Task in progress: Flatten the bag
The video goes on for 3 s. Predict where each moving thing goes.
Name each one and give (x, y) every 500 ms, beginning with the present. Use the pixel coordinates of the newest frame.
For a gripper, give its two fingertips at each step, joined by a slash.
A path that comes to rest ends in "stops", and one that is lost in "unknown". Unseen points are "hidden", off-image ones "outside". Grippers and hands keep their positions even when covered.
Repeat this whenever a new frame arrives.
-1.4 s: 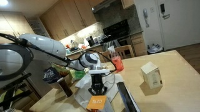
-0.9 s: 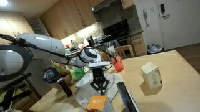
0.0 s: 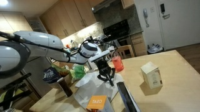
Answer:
gripper: (113, 86)/(113, 86) (115, 73)/(109, 77) (109, 56)/(101, 63) (107, 60)/(100, 67) (104, 66)/(95, 73) (99, 63)/(90, 71) (93, 66)/(82, 76)

